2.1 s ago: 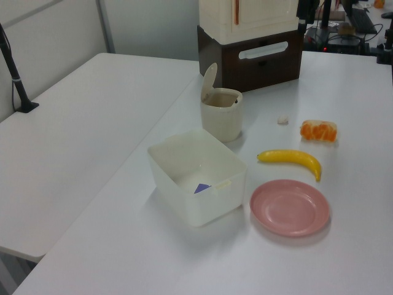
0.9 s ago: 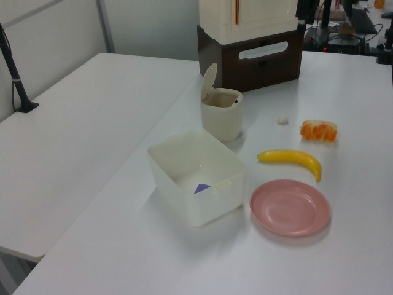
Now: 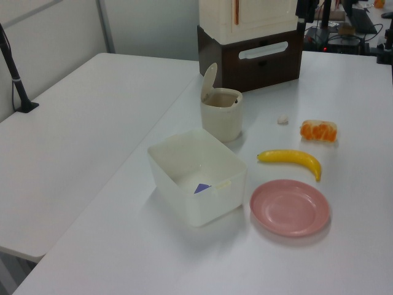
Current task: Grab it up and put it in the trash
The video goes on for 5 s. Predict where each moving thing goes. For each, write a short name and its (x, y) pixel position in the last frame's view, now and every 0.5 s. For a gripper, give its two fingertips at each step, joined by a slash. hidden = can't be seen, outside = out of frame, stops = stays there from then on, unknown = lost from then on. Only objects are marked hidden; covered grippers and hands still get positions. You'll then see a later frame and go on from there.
gripper: (309, 22)/(300, 31) (308, 21)/(301, 30) (308, 21)/(301, 30) (306, 24)/(300, 33) (306, 25)/(299, 34) (308, 24)/(300, 34) (306, 29)/(299, 39) (308, 49)/(300, 60) (310, 65)/(303, 78) (298, 88)/(290, 102) (299, 99)/(292, 114)

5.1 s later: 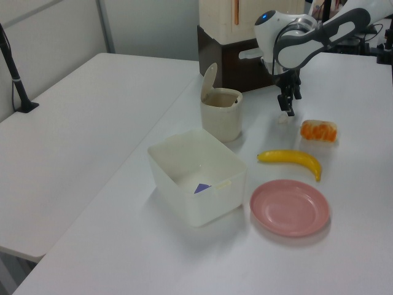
small white crumpled paper ball: (282, 120) (282, 120) (282, 120) (281, 119) (263, 95) (241, 80) (226, 84) hidden hidden hidden hidden
gripper: (299, 99)/(292, 115) (288, 109)/(283, 125) (283, 112)/(279, 128) (282, 119)/(281, 124) (260, 96)/(257, 101) (241, 75)/(236, 78) (225, 87)/(220, 90) (230, 84)/(215, 90) (234, 62)/(214, 70) (258, 33)/(236, 38) (312, 5)/(296, 12)

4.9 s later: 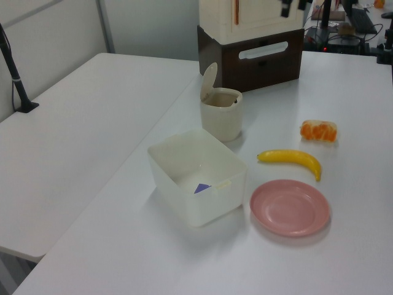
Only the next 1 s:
gripper: (302, 9)/(285, 16) (315, 18)/(300, 26) (312, 21)/(299, 29)

